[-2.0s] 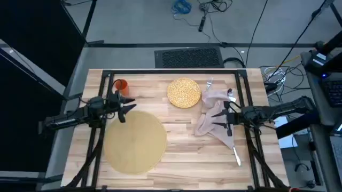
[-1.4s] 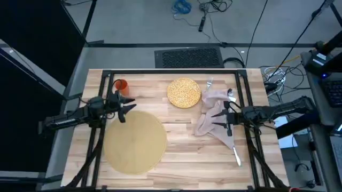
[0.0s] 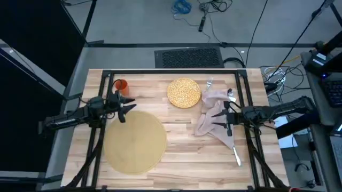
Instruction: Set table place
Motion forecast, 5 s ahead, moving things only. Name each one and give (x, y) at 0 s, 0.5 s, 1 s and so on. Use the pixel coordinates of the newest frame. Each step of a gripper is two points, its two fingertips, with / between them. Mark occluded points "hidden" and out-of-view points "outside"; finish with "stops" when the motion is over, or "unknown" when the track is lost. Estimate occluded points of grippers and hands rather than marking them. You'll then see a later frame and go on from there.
left gripper: (137, 105)/(135, 99) (137, 104)/(135, 98) (136, 103)/(135, 98) (125, 92)/(123, 87) (111, 78)/(109, 74) (117, 78)/(114, 74) (135, 88)/(133, 83) (132, 108)/(131, 102) (122, 127)/(125, 122) stops
right gripper: (212, 123)/(211, 117) (212, 123)/(211, 117) (212, 123)/(211, 116) (219, 109)/(219, 102) (229, 91)/(230, 84) (219, 86)/(221, 79) (196, 89)/(197, 83) (184, 100)/(185, 95) (177, 107)/(178, 101) stops

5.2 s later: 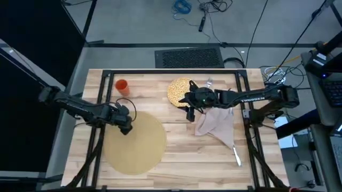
round tan placemat: (135, 142) (135, 142) (135, 142) (135, 142) (135, 142) (139, 144) (147, 146) (153, 149) (159, 151) stops
left gripper: (123, 126)/(127, 121) (124, 124)/(128, 119) (125, 122)/(128, 118) (125, 121)/(127, 119) (125, 121)/(127, 119) (131, 121)/(132, 119) (139, 121)/(140, 120) (149, 123)/(151, 121) (159, 124)/(161, 122) (162, 115)/(163, 112) (162, 103)/(163, 98)
right gripper: (177, 107)/(178, 101) (180, 109)/(181, 103) (182, 115)/(183, 108) (180, 116)/(181, 110) (178, 113)/(178, 108) (177, 112)/(177, 106) (176, 111)/(177, 105) (181, 109)/(181, 103) (186, 108)/(186, 102) (190, 104)/(191, 99) (194, 99)/(196, 94)

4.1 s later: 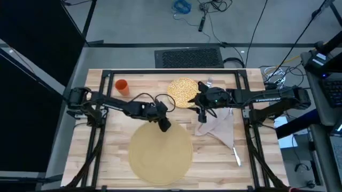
yellow patterned plate: (184, 93) (184, 93) (184, 93) (184, 93) (184, 93) (184, 93) (185, 93) (187, 94) (185, 98) (179, 109) (172, 128)
left gripper: (161, 125)/(164, 123) (162, 112)/(163, 109) (162, 100)/(163, 96) (164, 91)/(165, 86) (164, 93)/(167, 89) (165, 94)/(170, 92) (167, 95)/(172, 94) (171, 94)/(172, 94) (170, 94)/(172, 93) (165, 99)/(167, 98) (160, 114)/(162, 113)
right gripper: (187, 108)/(188, 102) (191, 103)/(192, 98) (195, 99)/(197, 93) (199, 93)/(201, 89) (198, 94)/(200, 90) (196, 94)/(198, 90) (195, 94)/(197, 91) (195, 94)/(197, 91) (196, 93)/(197, 90) (197, 93)/(199, 89) (198, 93)/(200, 89)

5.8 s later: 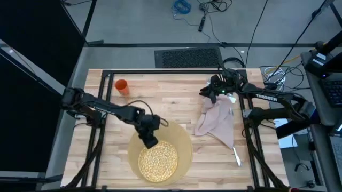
left gripper: (151, 143)/(153, 142) (153, 143)/(154, 141) (151, 143)/(154, 142) (149, 140)/(155, 140) (156, 131)/(161, 127) (181, 107)/(180, 102) (186, 104)/(185, 100) (186, 109)/(185, 105) (185, 113)/(185, 110) (189, 120)/(191, 117) (191, 125)/(194, 122)
right gripper: (199, 93)/(200, 90) (199, 93)/(200, 90) (199, 93)/(200, 90) (199, 93)/(200, 89) (198, 92)/(199, 89) (196, 99)/(196, 95) (202, 101)/(202, 97) (212, 102)/(210, 97) (221, 102)/(219, 98) (227, 103)/(224, 99) (229, 103)/(225, 99)

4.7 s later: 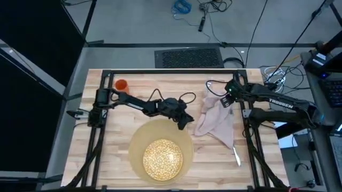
pink cloth napkin: (217, 117) (217, 117) (217, 117) (217, 117) (217, 117) (216, 117) (216, 117) (208, 116) (198, 115) (195, 113) (194, 113)
left gripper: (191, 123)/(194, 119) (191, 126)/(193, 123) (194, 131)/(197, 127) (194, 132)/(198, 128) (193, 131)/(195, 129) (193, 130)/(195, 129) (195, 128)/(197, 126) (190, 113)/(191, 112) (183, 96)/(183, 94) (176, 90)/(176, 88) (173, 90)/(173, 88)
right gripper: (229, 103)/(226, 99) (228, 102)/(225, 98) (228, 102)/(224, 98) (228, 102)/(224, 98) (228, 102)/(224, 98) (227, 103)/(224, 99) (227, 103)/(224, 99) (221, 103)/(221, 98) (214, 102)/(217, 98) (213, 108)/(213, 102) (218, 111)/(216, 105)

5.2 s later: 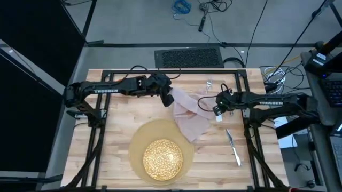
pink cloth napkin: (194, 113) (194, 113) (194, 113) (194, 113) (193, 113) (188, 106) (185, 93) (181, 81) (180, 76) (179, 86) (177, 111)
left gripper: (173, 90)/(173, 88) (173, 90)/(173, 88) (173, 90)/(173, 89) (173, 90)/(173, 89) (173, 91)/(173, 89) (168, 84)/(168, 82) (160, 74)/(160, 73) (151, 65)/(151, 63) (146, 64)/(146, 62) (148, 86)/(148, 85) (140, 105)/(140, 103)
right gripper: (220, 111)/(216, 106) (218, 112)/(215, 107) (216, 112)/(213, 108) (215, 111)/(214, 109) (211, 104)/(211, 102) (207, 88)/(206, 87) (204, 73)/(204, 72) (202, 58)/(202, 57) (206, 54)/(206, 52) (205, 73)/(205, 72) (208, 91)/(208, 90)

